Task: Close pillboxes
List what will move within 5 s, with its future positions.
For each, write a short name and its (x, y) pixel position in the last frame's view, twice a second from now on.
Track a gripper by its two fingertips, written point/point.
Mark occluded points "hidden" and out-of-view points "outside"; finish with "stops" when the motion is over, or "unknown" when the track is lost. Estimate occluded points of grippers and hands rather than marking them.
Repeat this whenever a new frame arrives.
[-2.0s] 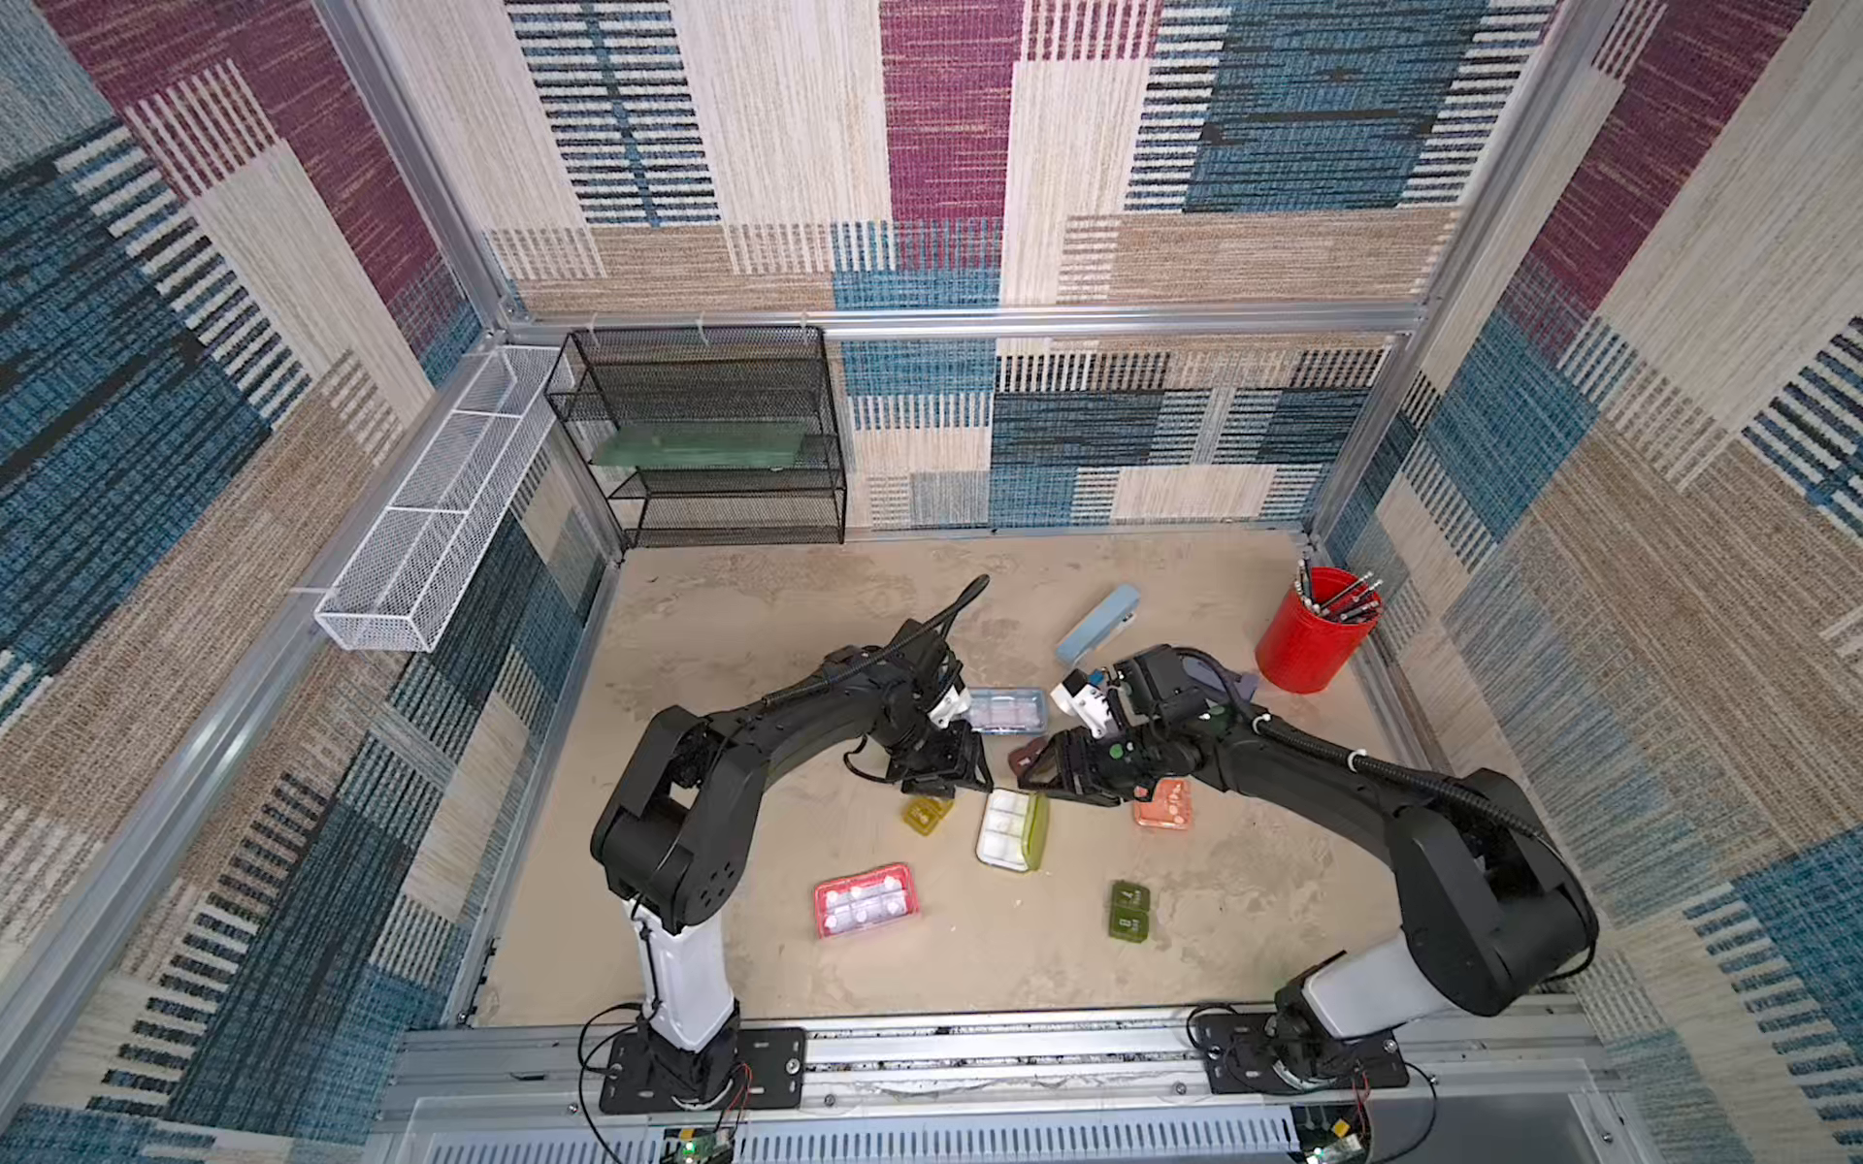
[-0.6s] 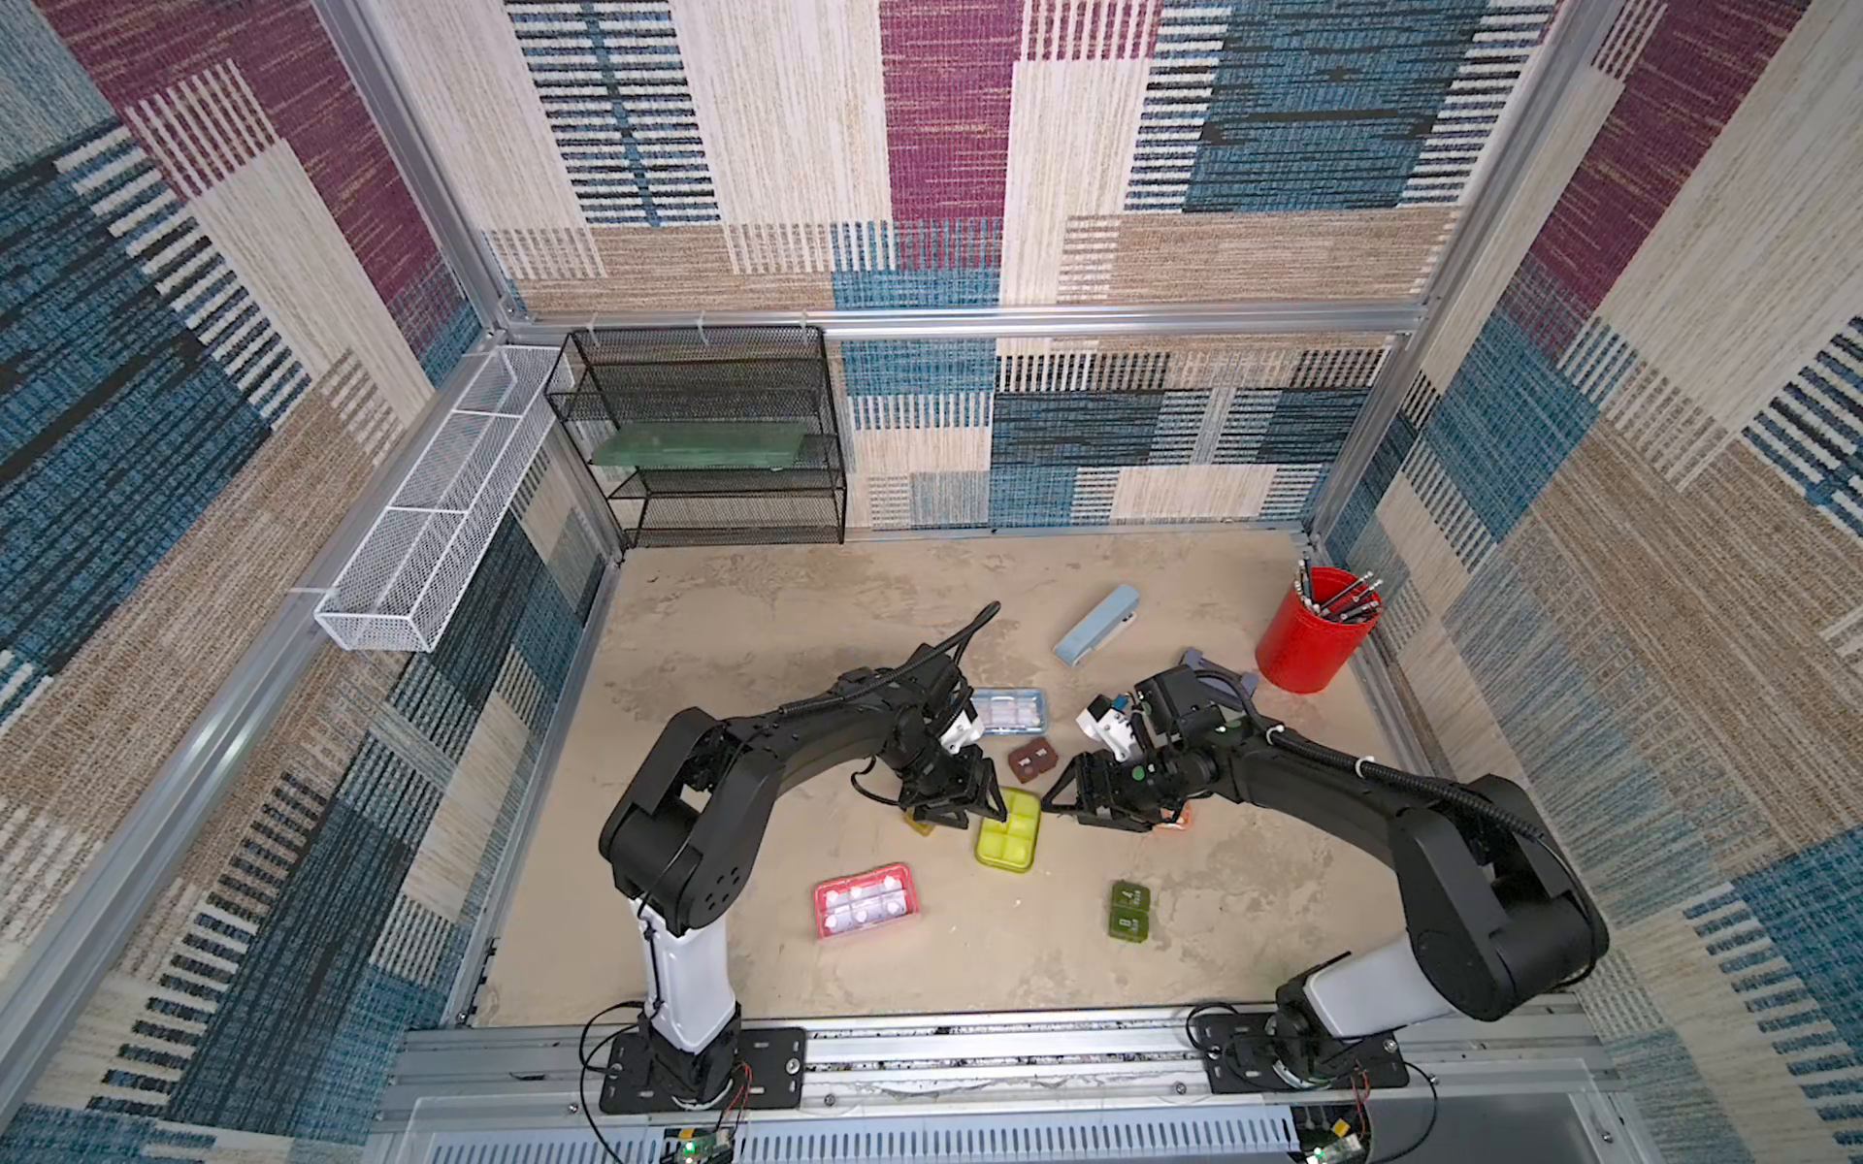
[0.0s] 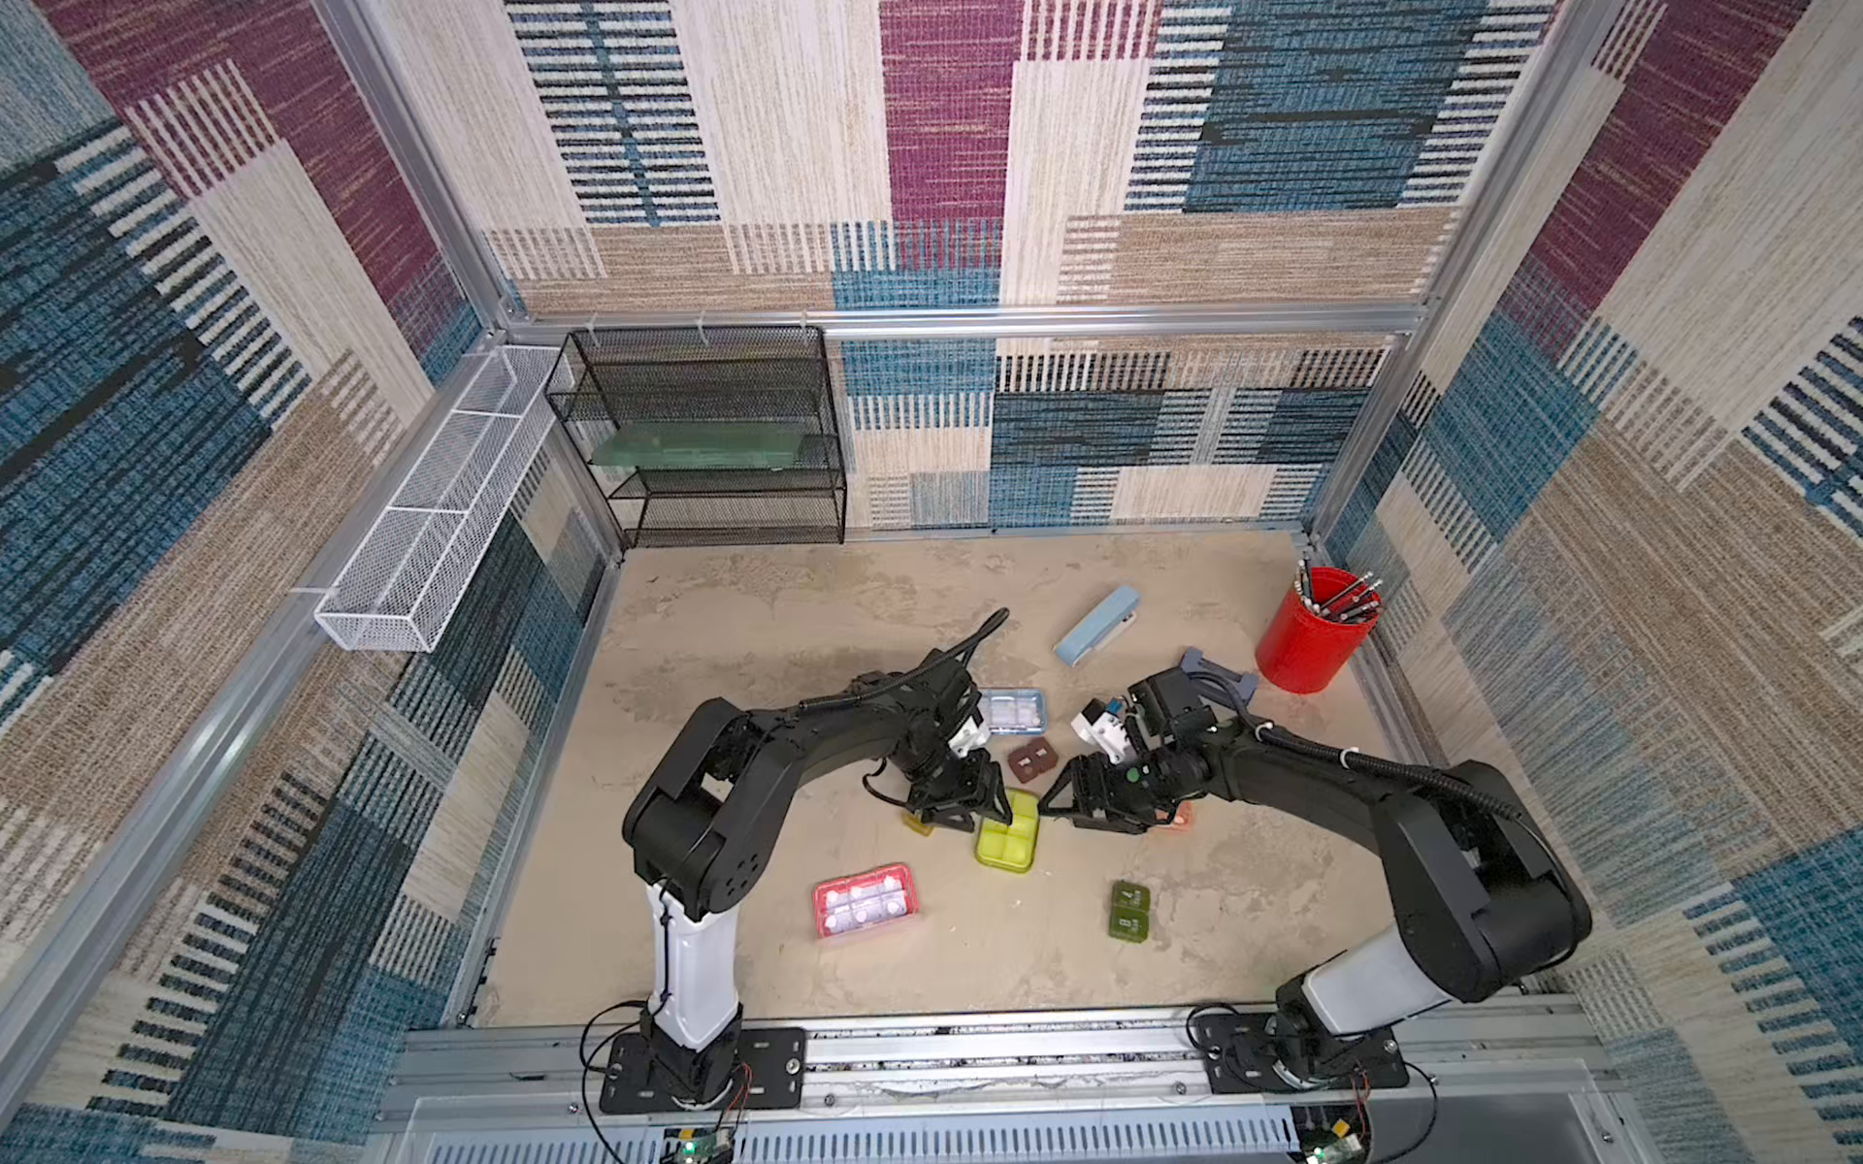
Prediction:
lime green pillbox: (1007, 829) (1020, 831) (1033, 832) (1040, 832) stops
robot's left gripper: (976, 828)/(1011, 821) (994, 837)/(1027, 832) (1002, 840)/(1031, 834) (1006, 843)/(1032, 837) (1010, 847)/(1033, 842) (1012, 851)/(1033, 846) stops

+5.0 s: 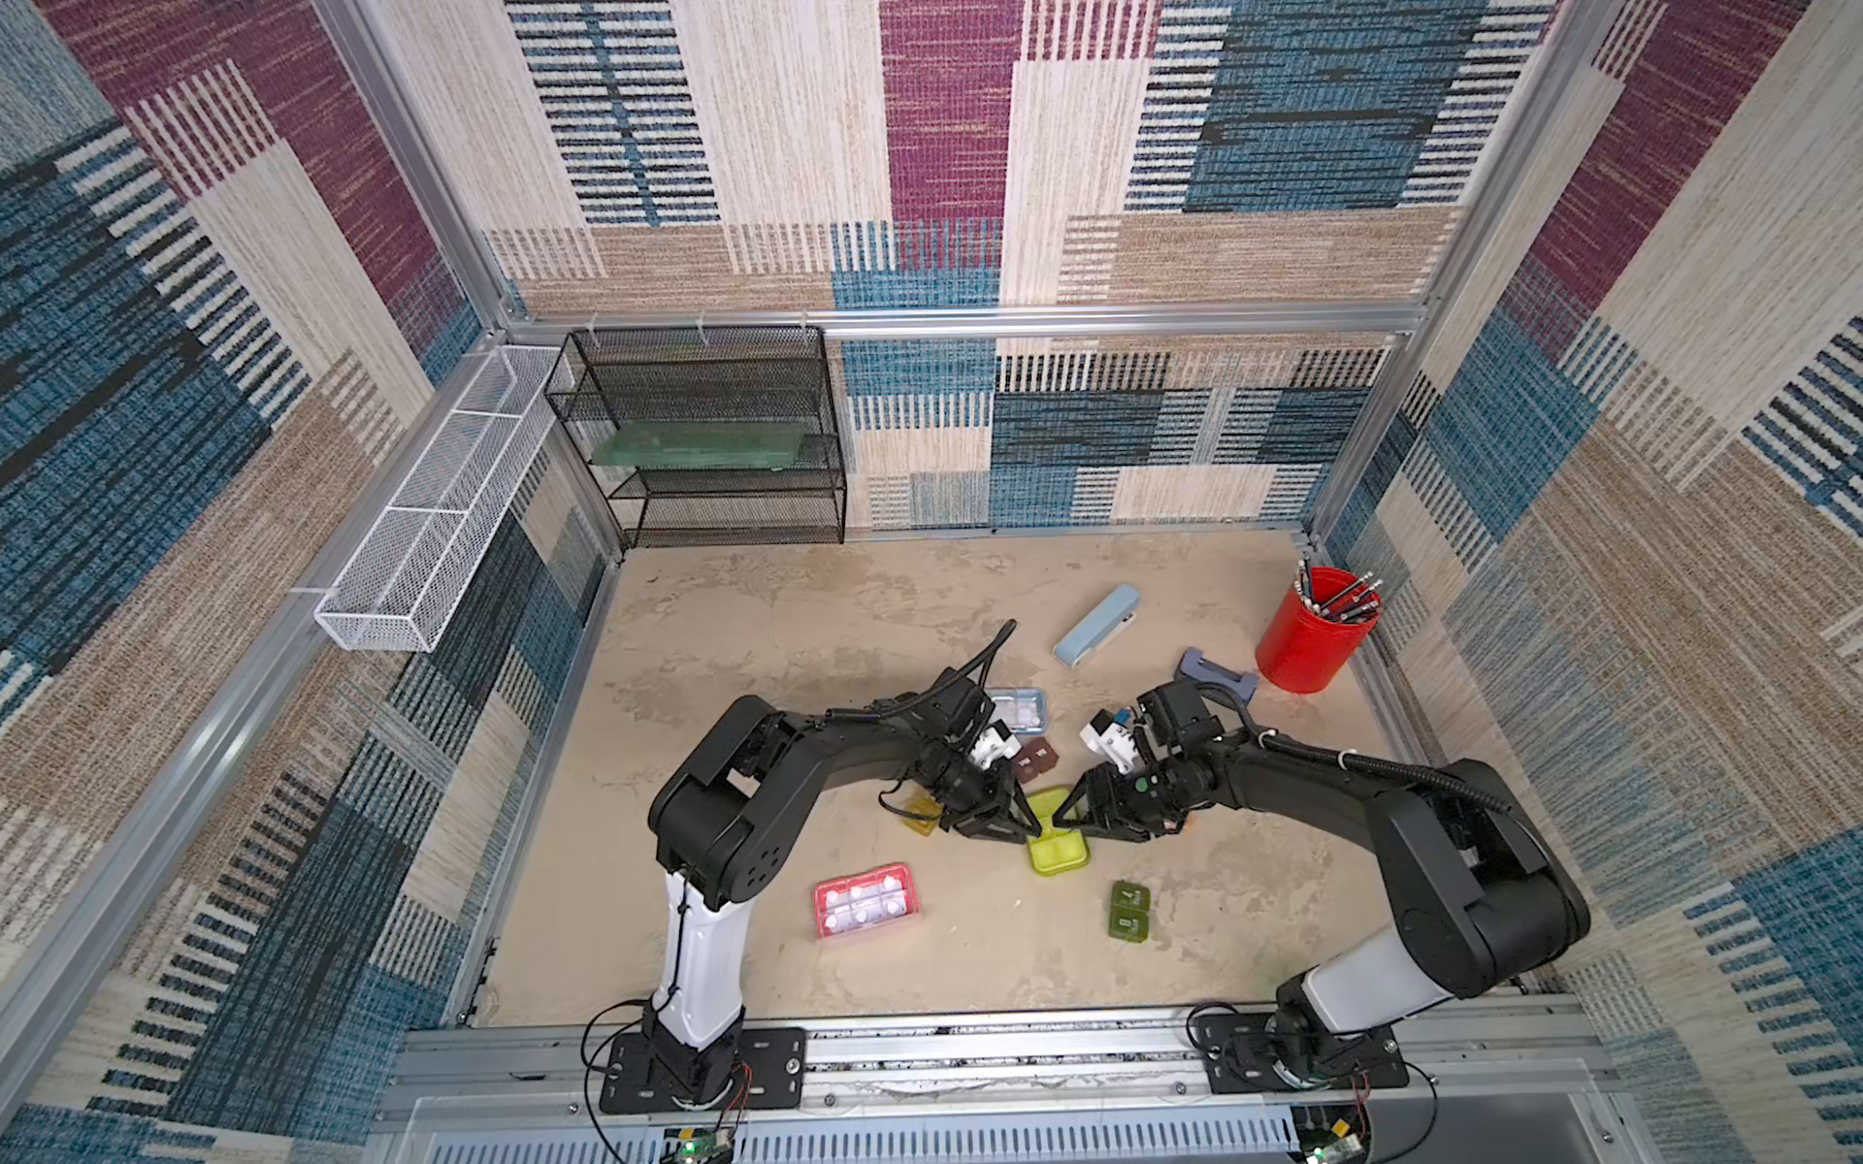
lime green pillbox: (1054, 829) (1045, 824) (1045, 824) (1045, 821) (1048, 819) (1052, 818) (1057, 818) (1059, 815) (1068, 792) (1084, 741) (1089, 722)
robot's left gripper: (1025, 842)/(1039, 836) (1024, 852)/(1037, 846) (1024, 852)/(1037, 846) (1022, 834)/(1036, 829) (1023, 817)/(1036, 812) (1019, 823)/(1033, 819) (1019, 826)/(1033, 821) (1004, 818)/(1025, 812) (997, 781)/(1035, 764) (1035, 709)/(1060, 688) (1071, 696)/(1081, 681)
robot's right gripper: (1051, 820)/(1073, 829) (1034, 803)/(1048, 809) (1033, 817)/(1057, 824) (1033, 824)/(1058, 831) (1027, 815)/(1058, 822) (1044, 812)/(1065, 817) (1054, 816)/(1069, 820) (1059, 811)/(1071, 815) (1070, 788)/(1076, 793) (1093, 733)/(1095, 738) (1096, 720)/(1096, 726)

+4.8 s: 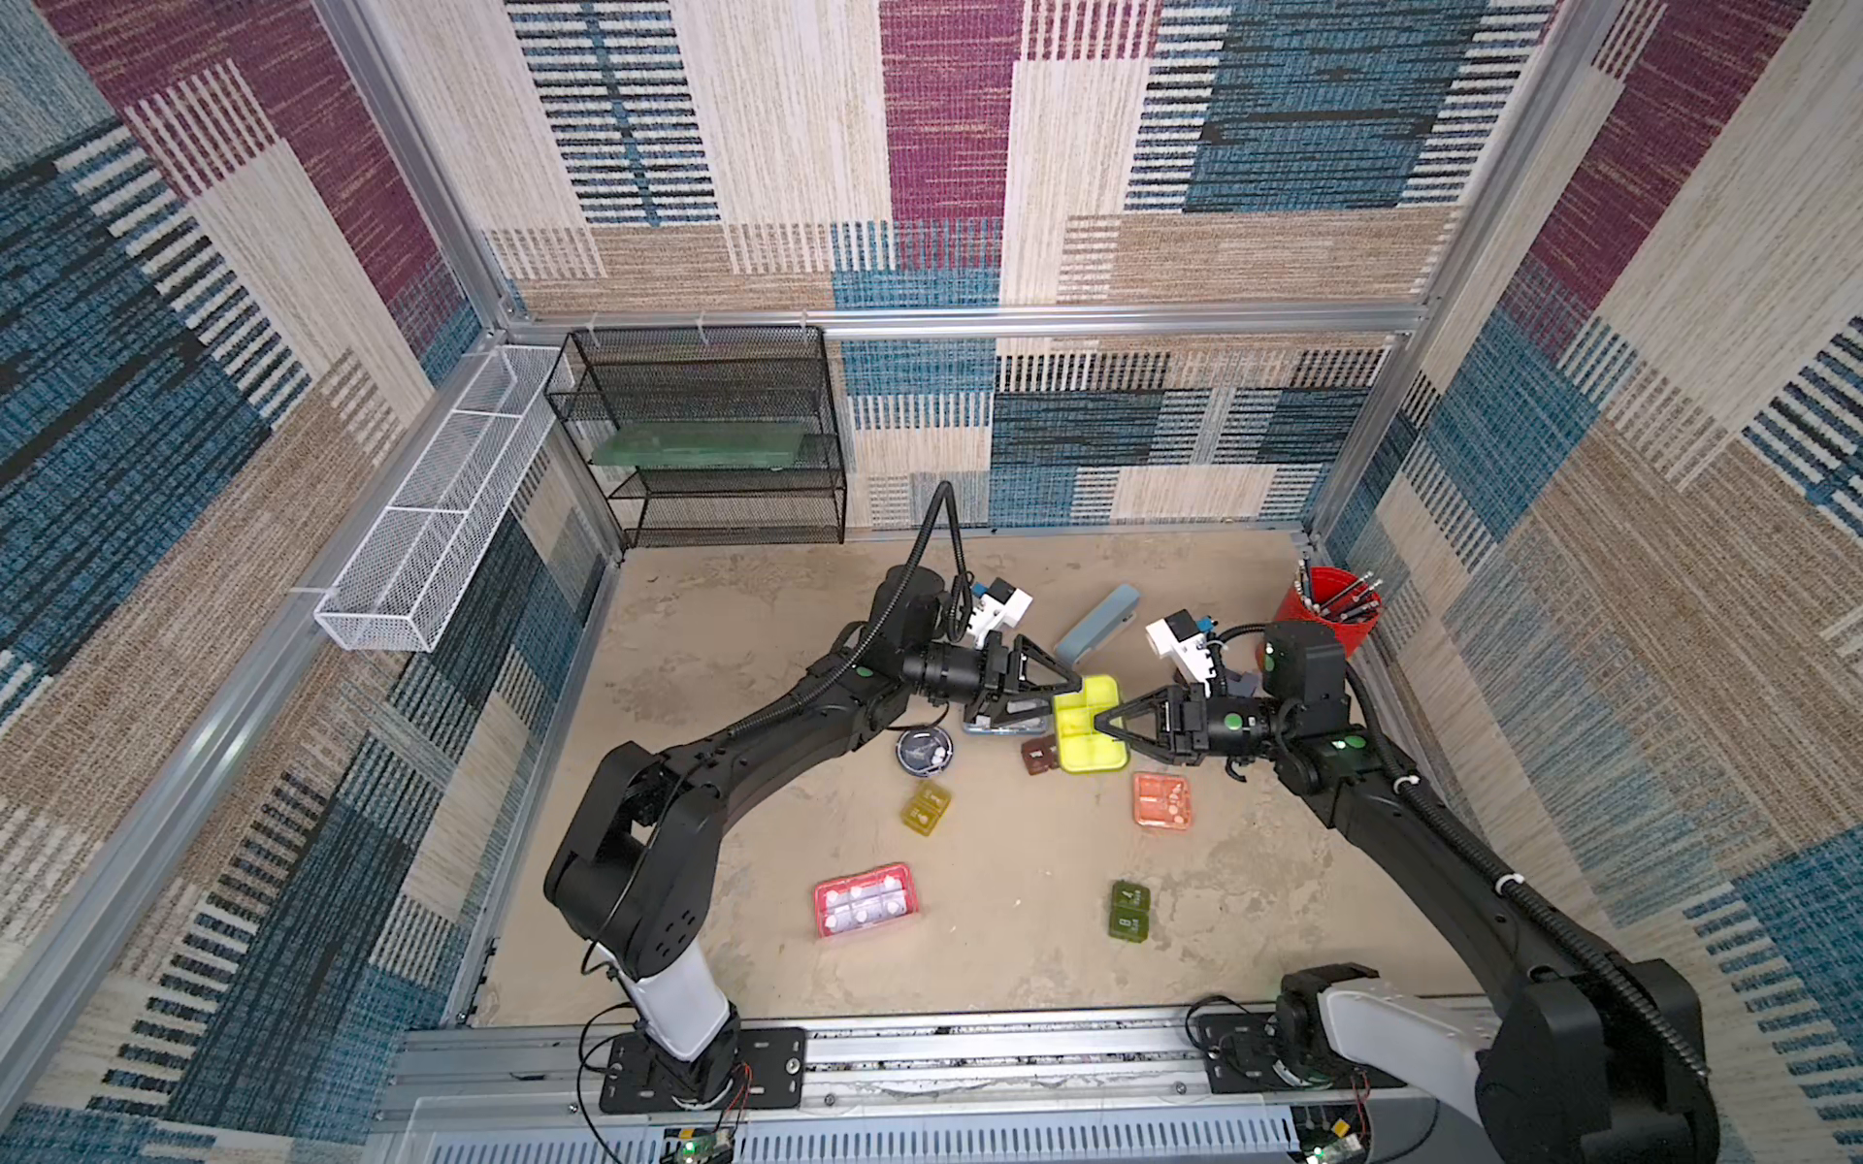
lime green pillbox: (1089, 725) (1089, 719) (1095, 725) (1096, 726) (1097, 727) (1096, 747) (1092, 780) (1080, 802) stops
robot's left gripper: (1061, 702)/(1078, 682) (1077, 693)/(1082, 685) (1081, 694)/(1086, 686) (1081, 696)/(1086, 686) (1077, 704)/(1089, 684) (1063, 719)/(1081, 696) (1002, 757)/(1032, 737) (972, 778)/(1006, 761) (965, 779)/(999, 761) (946, 783)/(982, 765) (891, 793)/(934, 772)
robot's right gripper: (1096, 722)/(1097, 727) (1094, 718)/(1094, 724) (1090, 710)/(1091, 721) (1086, 708)/(1088, 716) (1094, 701)/(1096, 708) (1092, 719)/(1094, 725) (1091, 758)/(1095, 765) (1066, 787)/(1075, 794) (1065, 779)/(1083, 793) (1079, 748)/(1109, 766) (1049, 738)/(1087, 749)

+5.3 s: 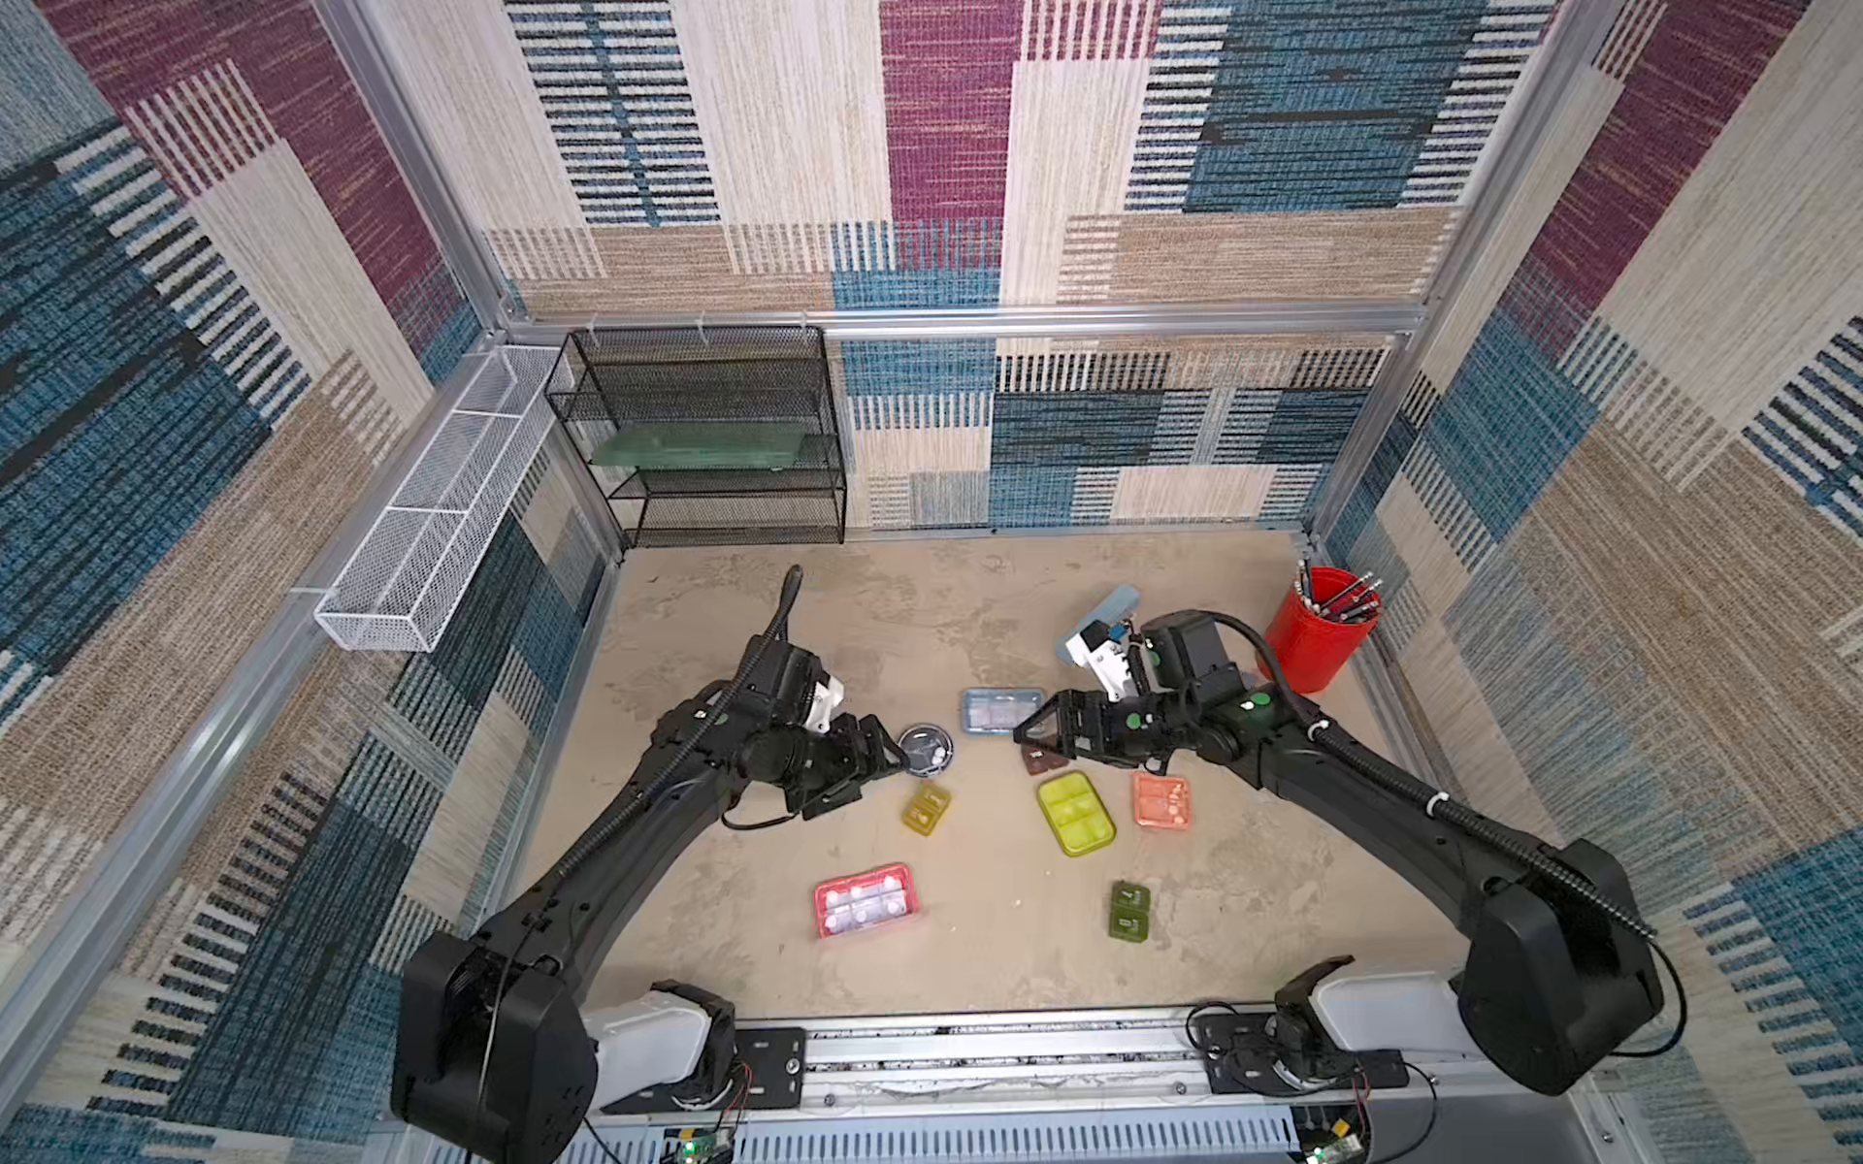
robot's left gripper: (862, 792)/(908, 763) (850, 830)/(897, 795) (821, 858)/(868, 812) (798, 851)/(845, 805) (760, 849)/(809, 801) (753, 848)/(806, 802) (779, 894)/(826, 840) (800, 920)/(843, 868) (812, 917)/(851, 873) (844, 917)/(874, 878) (852, 918)/(877, 885)
robot's right gripper: (1015, 735)/(1059, 744) (946, 759)/(995, 763) (911, 839)/(958, 829) (892, 941)/(947, 917) (825, 968)/(880, 939) (813, 933)/(868, 908) (884, 885)/(940, 876) (904, 866)/(952, 866) (891, 878)/(938, 880) (888, 898)/(927, 900) (890, 892)/(922, 898)

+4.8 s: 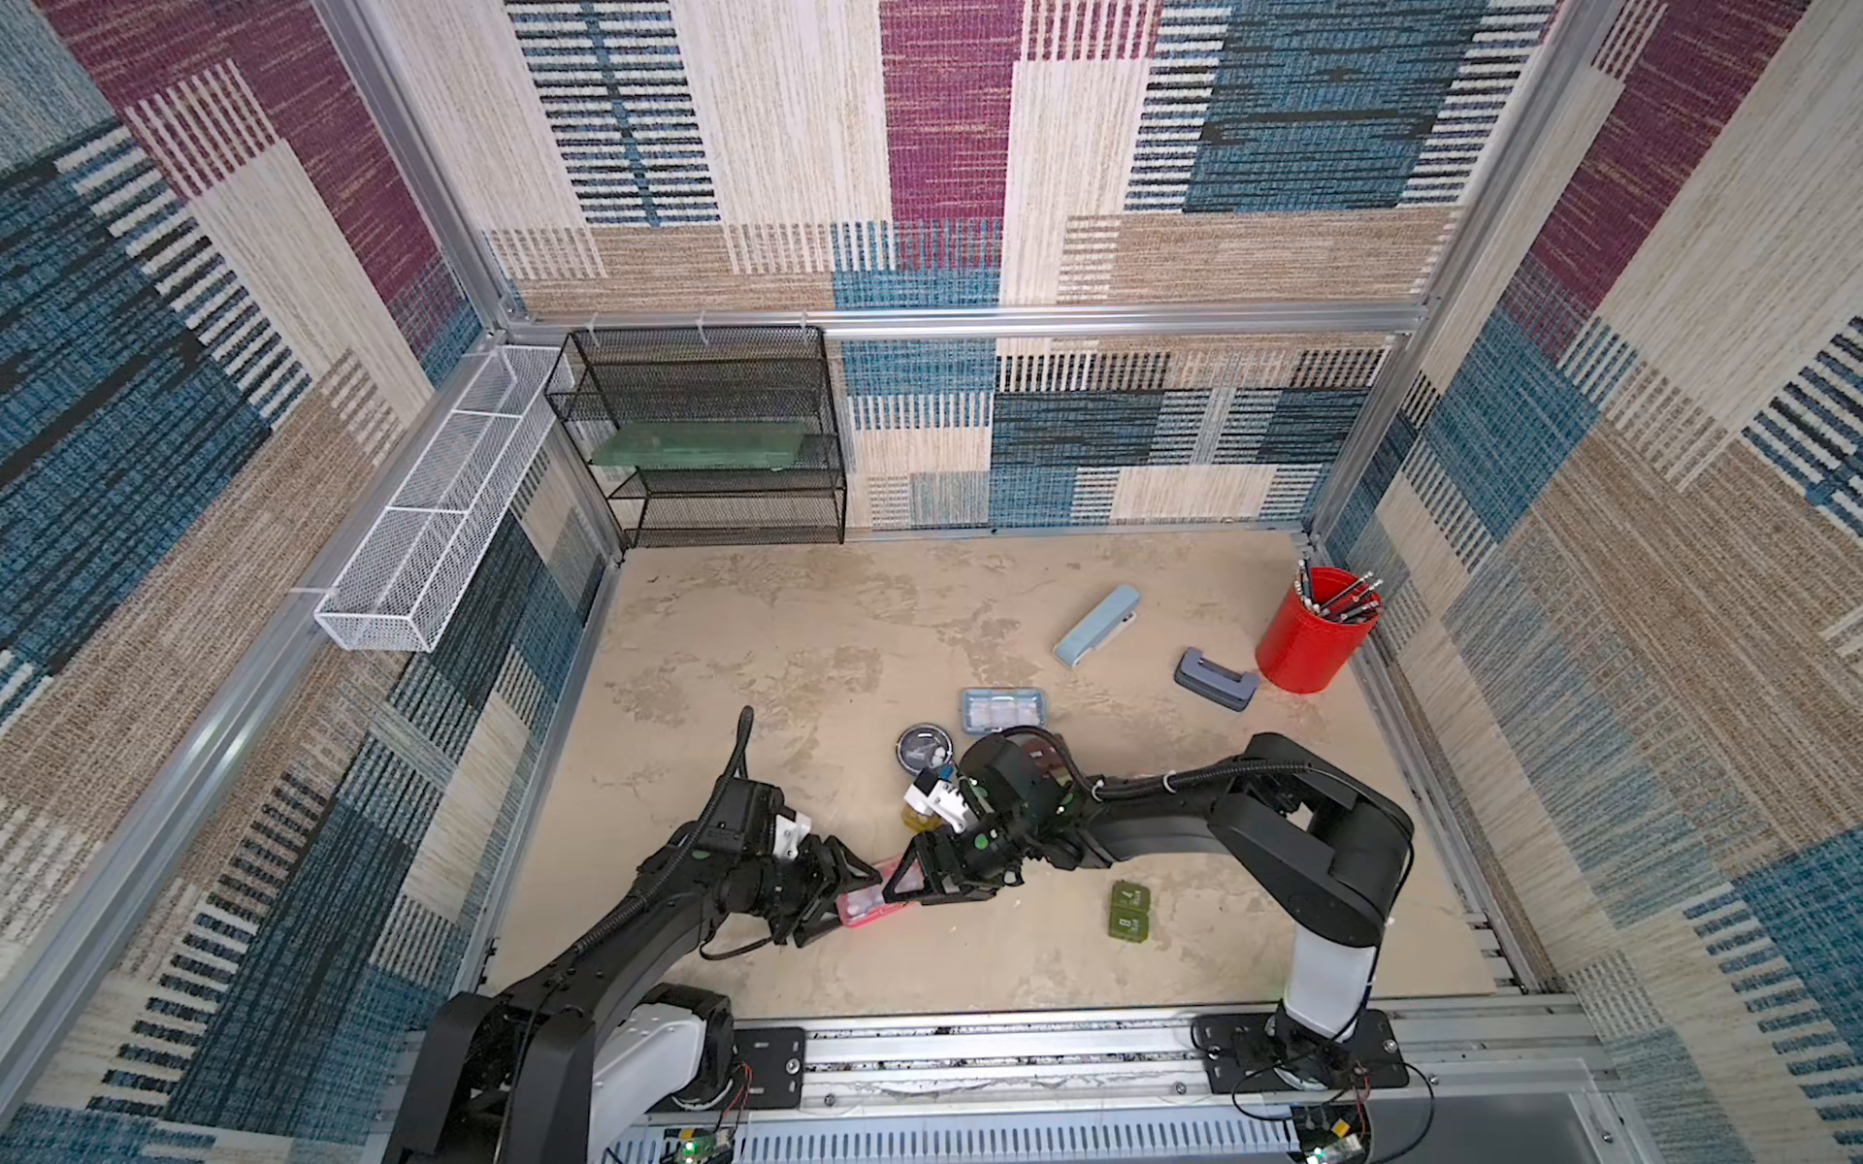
pink rectangular pillbox: (882, 890) (888, 882) (888, 876) (894, 869) (902, 863) (910, 878) (911, 882) (912, 885) (914, 890) (921, 887) (936, 876)
robot's left gripper: (851, 916)/(878, 880) (854, 919)/(877, 888) (856, 919)/(877, 890) (851, 920)/(877, 886) (839, 885)/(874, 844) (857, 882)/(892, 841) (850, 885)/(885, 850) (837, 931)/(874, 892) (864, 900)/(888, 873) (865, 898)/(888, 871) (866, 893)/(901, 848)
robot's right gripper: (886, 897)/(920, 900) (897, 877)/(926, 887) (903, 874)/(917, 881) (901, 866)/(911, 872) (925, 857)/(937, 863) (952, 856)/(974, 866) (938, 850)/(963, 857) (919, 861)/(941, 865) (911, 882)/(930, 886) (918, 884)/(929, 887) (940, 876)/(950, 880)

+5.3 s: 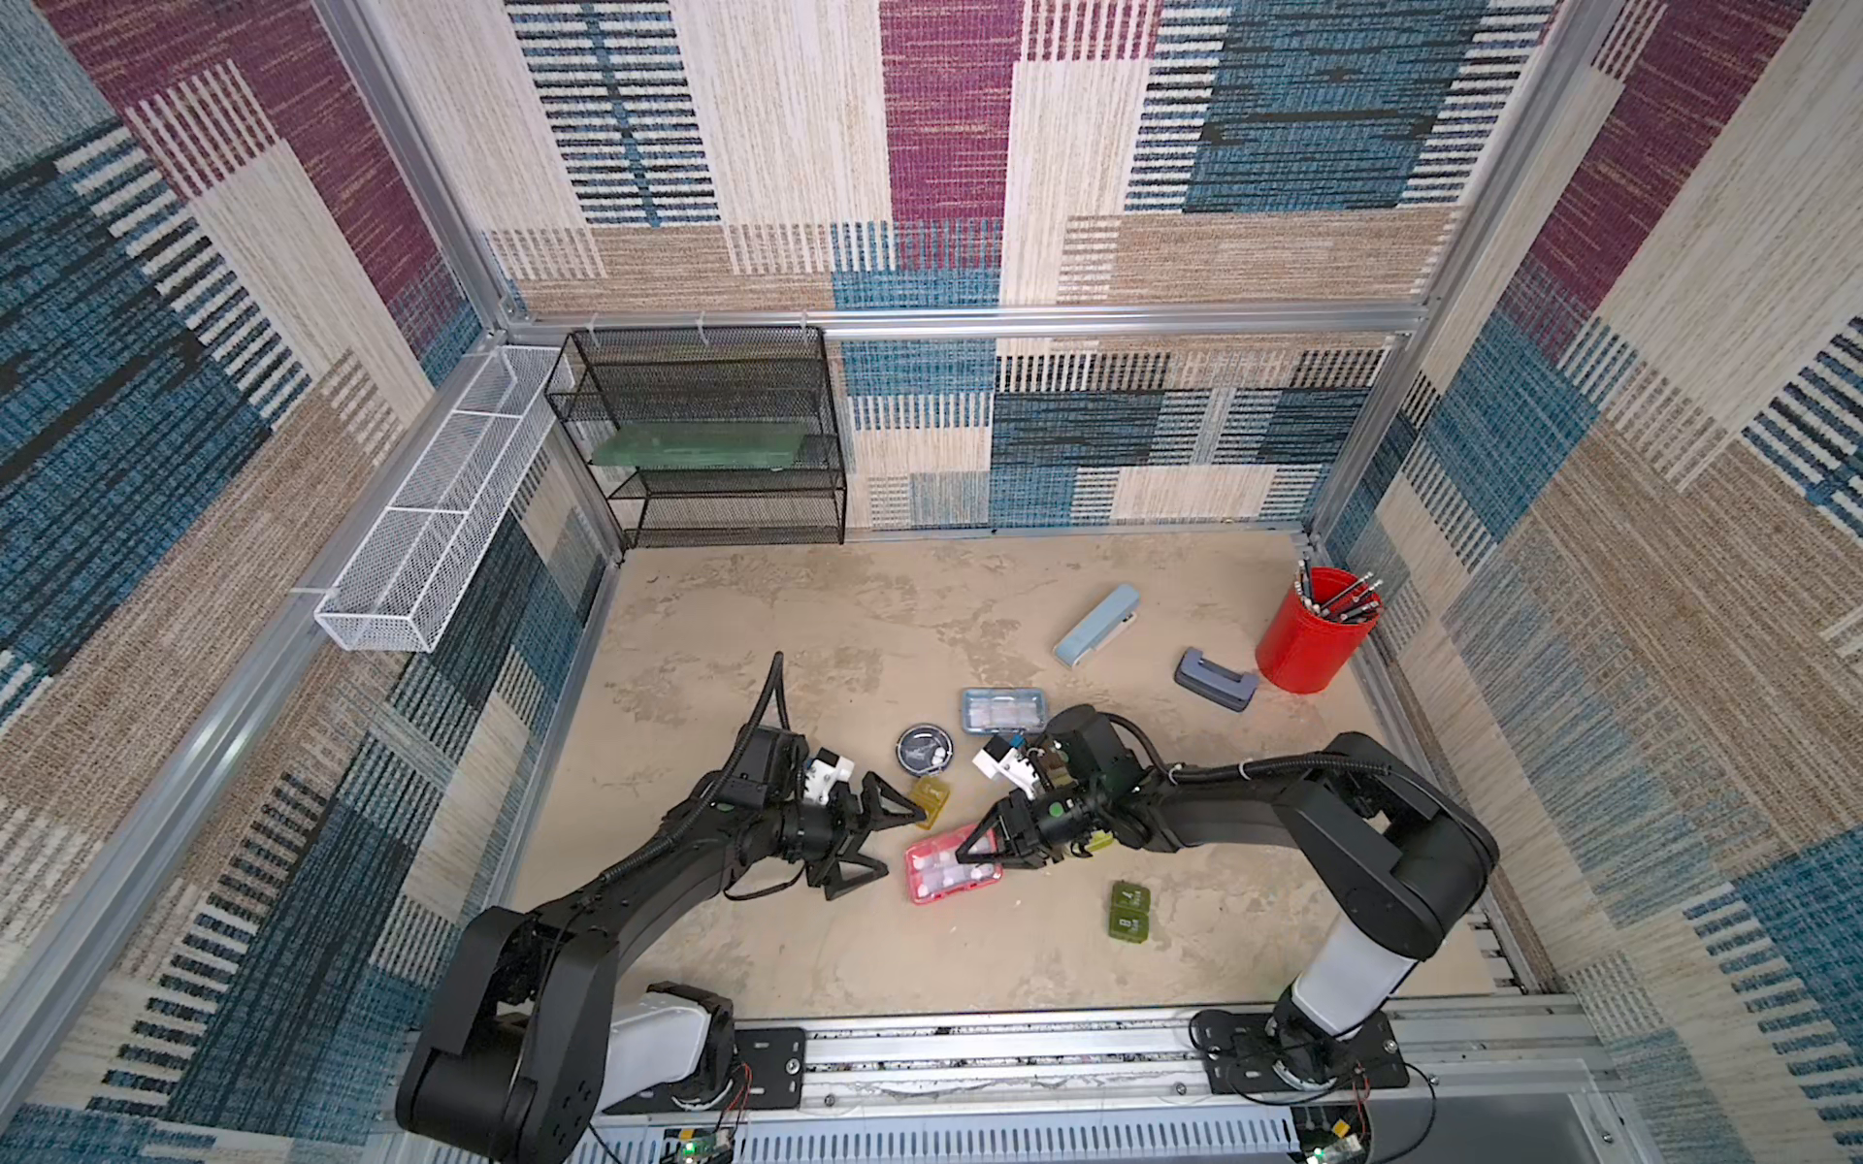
pink rectangular pillbox: (952, 864) (965, 837) (968, 776) (958, 748) (956, 741) (956, 750) (952, 765) (956, 875) (975, 880) stops
robot's left gripper: (887, 868)/(923, 816) (895, 861)/(928, 812) (924, 796)/(943, 754) (949, 748)/(957, 722) (952, 738)/(955, 726) (950, 745)/(953, 733) (948, 764)/(955, 754) (955, 874)/(967, 867) (977, 878)/(990, 872) (988, 869)/(1001, 864) (990, 870)/(1003, 865)
robot's right gripper: (958, 858)/(967, 862) (972, 840)/(979, 845) (979, 764)/(984, 769) (968, 741)/(971, 747) (964, 743)/(966, 749) (967, 747)/(975, 762) (1025, 714)/(1049, 741) (1072, 710)/(1112, 735) (1151, 694)/(1197, 726) stops

